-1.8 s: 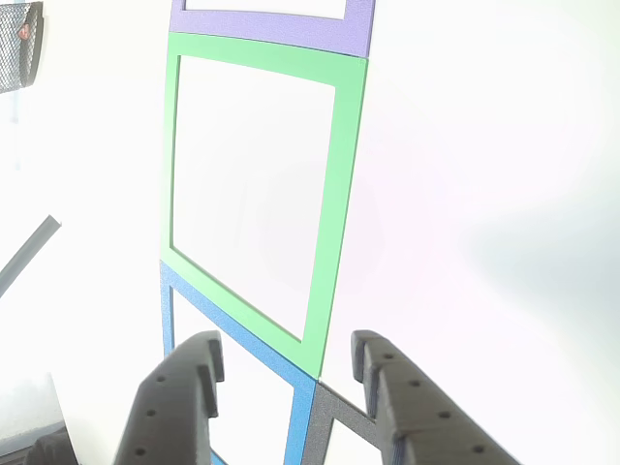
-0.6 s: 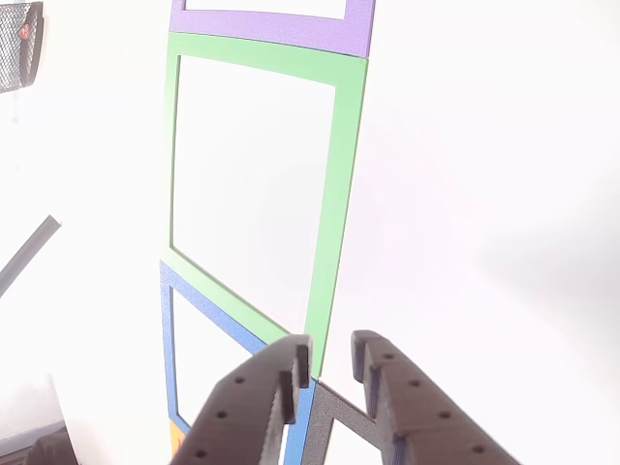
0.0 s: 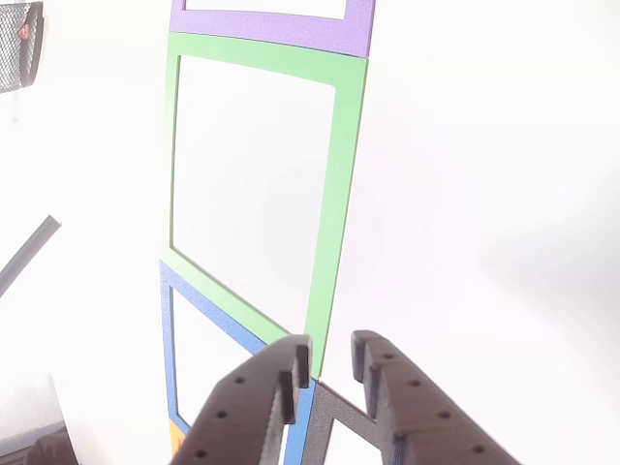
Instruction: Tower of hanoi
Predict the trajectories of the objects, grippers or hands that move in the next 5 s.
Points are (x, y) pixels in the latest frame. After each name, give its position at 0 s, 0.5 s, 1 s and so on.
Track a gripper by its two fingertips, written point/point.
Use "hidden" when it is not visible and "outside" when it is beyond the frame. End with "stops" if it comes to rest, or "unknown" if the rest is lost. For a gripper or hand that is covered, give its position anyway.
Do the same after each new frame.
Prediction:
robot gripper: (306, 338)/(357, 334) (306, 338)/(357, 334) (306, 338)/(357, 334) (306, 338)/(357, 334) (306, 338)/(357, 334) (306, 338)/(357, 334) (306, 338)/(357, 334) (306, 338)/(357, 334) (311, 338)/(357, 334) (316, 339)/(357, 334) (319, 339)/(357, 334)

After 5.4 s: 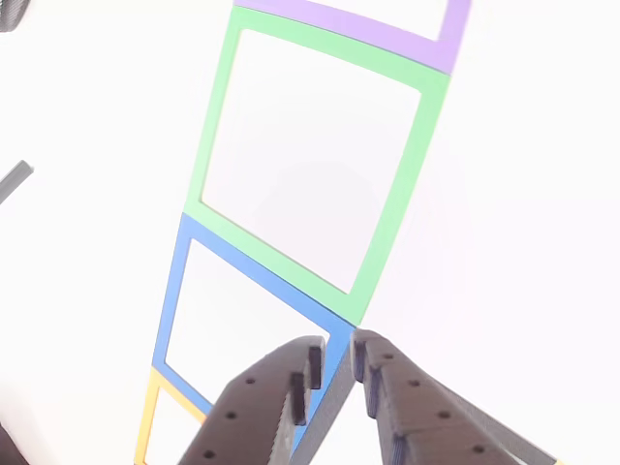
red cube: hidden (486, 212) (336, 334) (269, 306) (242, 304) (259, 340) (251, 357) (227, 362) (232, 375) (255, 385) (265, 376)
green block: hidden (482, 237) (326, 358) (261, 337) (235, 339) (249, 375) (242, 395) (220, 405) (223, 422) (243, 433) (252, 424)
robot gripper: (319, 339)/(357, 334) (319, 339)/(357, 334) (304, 338)/(357, 334) (235, 337)/(357, 334) (143, 340)/(357, 334) (94, 347)/(357, 334) (75, 350)/(357, 334) (75, 350)/(357, 334) (75, 350)/(357, 334) (94, 346)/(357, 334) (143, 339)/(357, 334)

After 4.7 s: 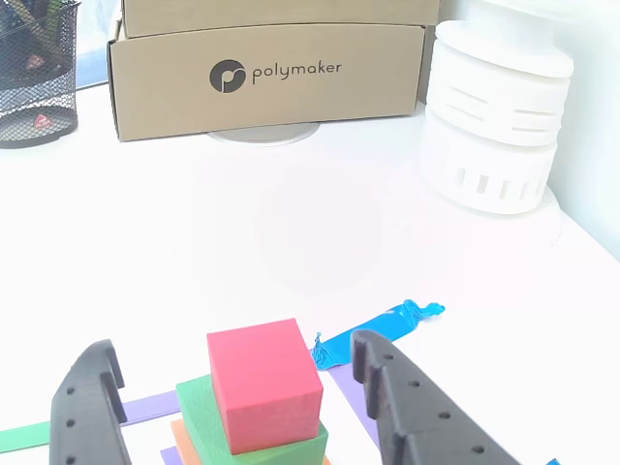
red cube: (264, 386) (265, 370) (288, 356) (302, 346) stops
green block: (252, 434) (252, 417) (278, 411) (297, 415) (306, 433) (315, 450) (346, 329) (388, 219) (454, 242) (548, 263) (594, 263)
robot gripper: (107, 344)/(357, 334) (168, 336)/(357, 334) (211, 335)/(359, 334) (238, 334)/(360, 334) (243, 335)/(361, 334) stops

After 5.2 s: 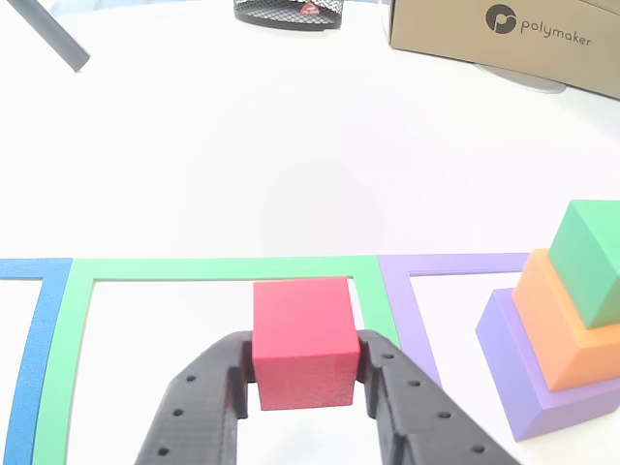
red cube: (305, 344) (305, 344) (305, 344) (305, 344) (305, 345) (304, 385) (288, 445) (217, 403) (144, 363) (48, 349) (14, 394)
green block: (616, 263) (618, 245) hidden hidden hidden hidden (574, 302) (436, 288) (299, 272) (174, 216) (207, 237)
robot gripper: (248, 335)/(361, 334) (248, 335)/(361, 334) (248, 335)/(361, 334) (248, 335)/(361, 334) (228, 335)/(360, 334) (201, 336)/(357, 334) (284, 337)/(357, 334) (295, 338)/(357, 334) (305, 339)/(357, 334) (281, 338)/(357, 334) (166, 337)/(357, 334)

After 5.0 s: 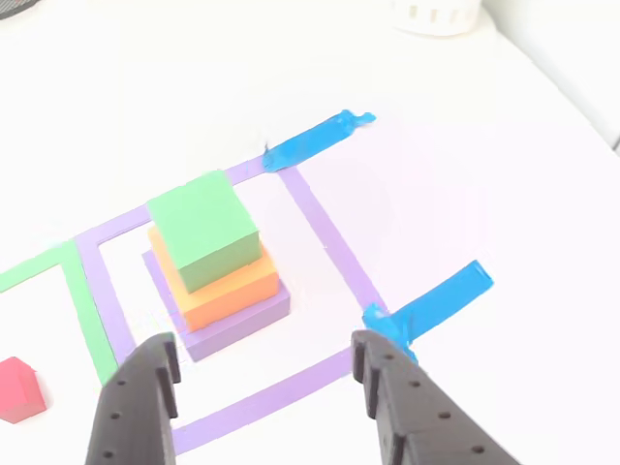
red cube: (15, 389) (3, 461) hidden hidden hidden hidden hidden hidden hidden hidden (221, 332)
green block: (204, 232) (241, 308) (240, 310) (224, 320) (242, 365) (267, 357) (276, 336) (282, 336) (288, 333) stops
robot gripper: (170, 336)/(357, 334) (109, 344)/(357, 334) (94, 346)/(357, 334) (77, 350)/(357, 334) (77, 350)/(357, 334) (79, 349)/(357, 334) (140, 340)/(362, 334) (195, 336)/(363, 334) (205, 335)/(364, 334) stops

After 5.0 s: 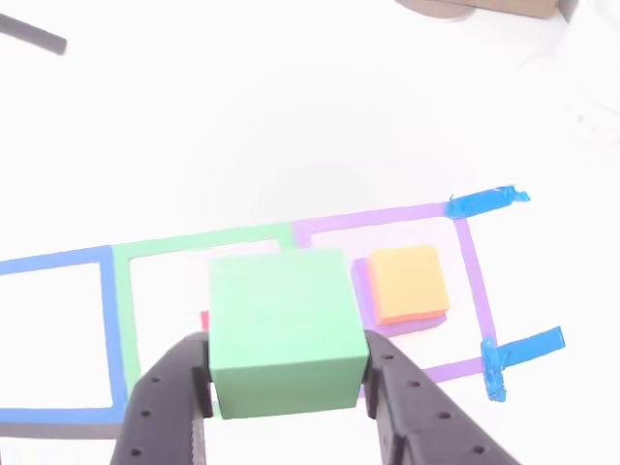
red cube: (221, 332) (356, 271) (409, 268) (518, 364) (568, 426) (600, 448) (616, 446) hidden hidden hidden (618, 463)
green block: (288, 333) (288, 333) (288, 333) (288, 333) (288, 333) (288, 333) (288, 333) (288, 334) (288, 337) (279, 361) (247, 431)
robot gripper: (205, 335)/(364, 334) (205, 335)/(364, 334) (205, 335)/(364, 334) (205, 335)/(364, 334) (205, 335)/(364, 334) (205, 335)/(364, 334) (205, 335)/(364, 334) (205, 335)/(364, 334) (199, 335)/(364, 334) (168, 337)/(361, 334) (143, 339)/(357, 334)

